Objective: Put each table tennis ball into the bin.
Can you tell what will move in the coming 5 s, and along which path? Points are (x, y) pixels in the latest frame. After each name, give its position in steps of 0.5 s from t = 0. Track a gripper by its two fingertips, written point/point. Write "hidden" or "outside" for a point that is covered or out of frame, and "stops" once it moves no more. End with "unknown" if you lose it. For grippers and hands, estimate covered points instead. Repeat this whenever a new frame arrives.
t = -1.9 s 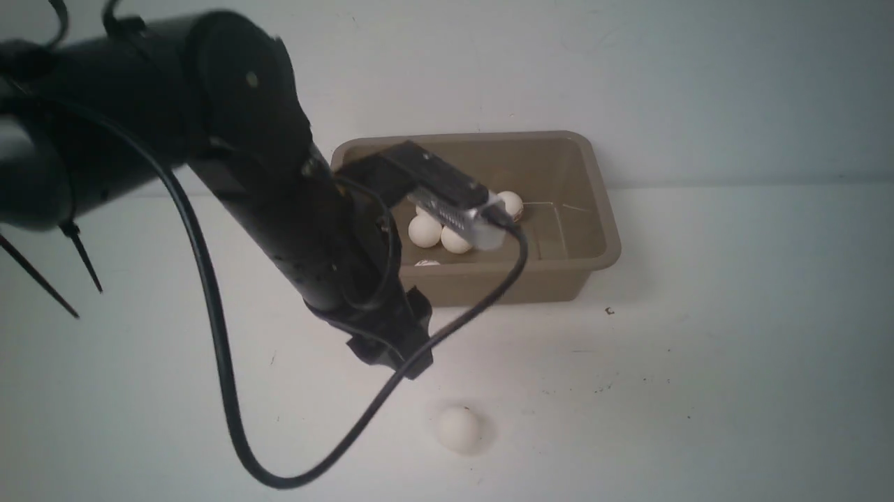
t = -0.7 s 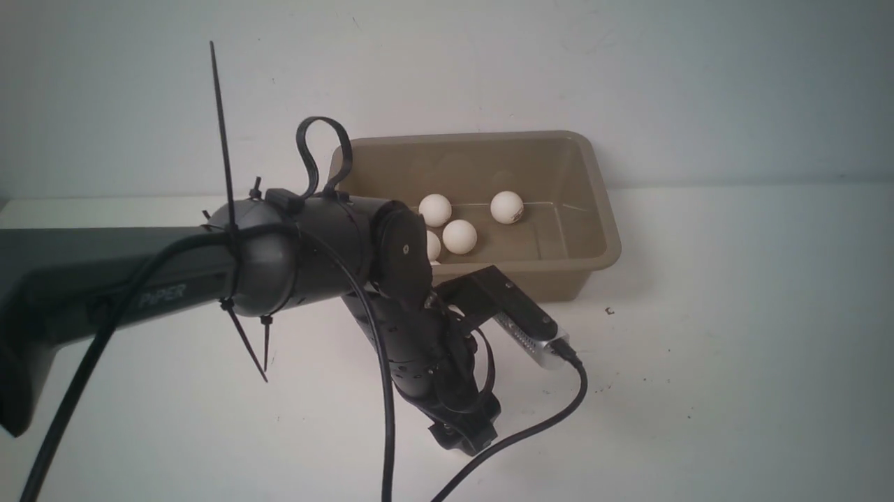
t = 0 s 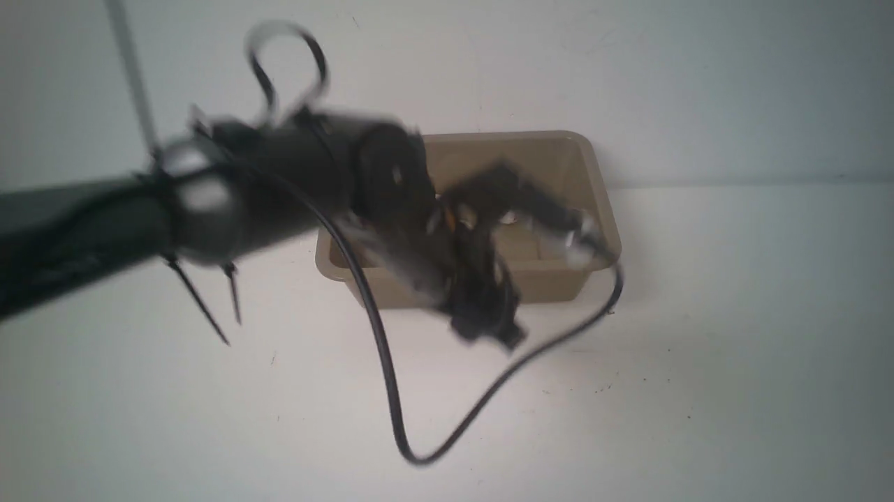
robot's left gripper: (477, 307)/(504, 335) (401, 179)/(428, 200) (392, 220)/(427, 249) (464, 247)/(497, 288) (452, 406)/(478, 456) outside outside outside outside outside outside

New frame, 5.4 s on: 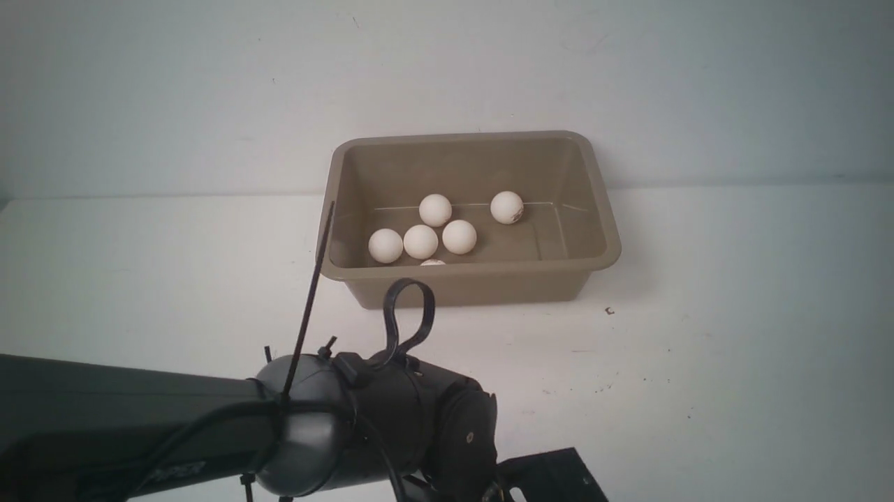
white table tennis ball: hidden (545, 297) hidden hidden hidden (464, 273) stops
robot's left gripper: outside (558, 392)/(578, 440) (403, 169)/(431, 194) (383, 203)/(415, 226) (374, 30)/(375, 30) (277, 253)/(278, 254) (214, 372)/(214, 373) (198, 450)/(198, 450) (194, 460)/(195, 461) outside (6, 443)/(7, 444)

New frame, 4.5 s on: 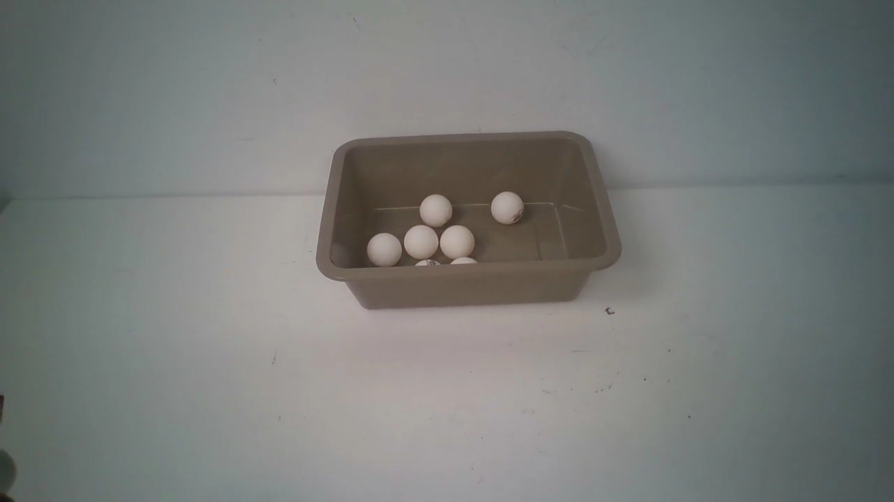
robot's left gripper: outside (6, 447)/(7, 447) (5, 463)/(5, 463) (20, 501)/(20, 501) outside stops

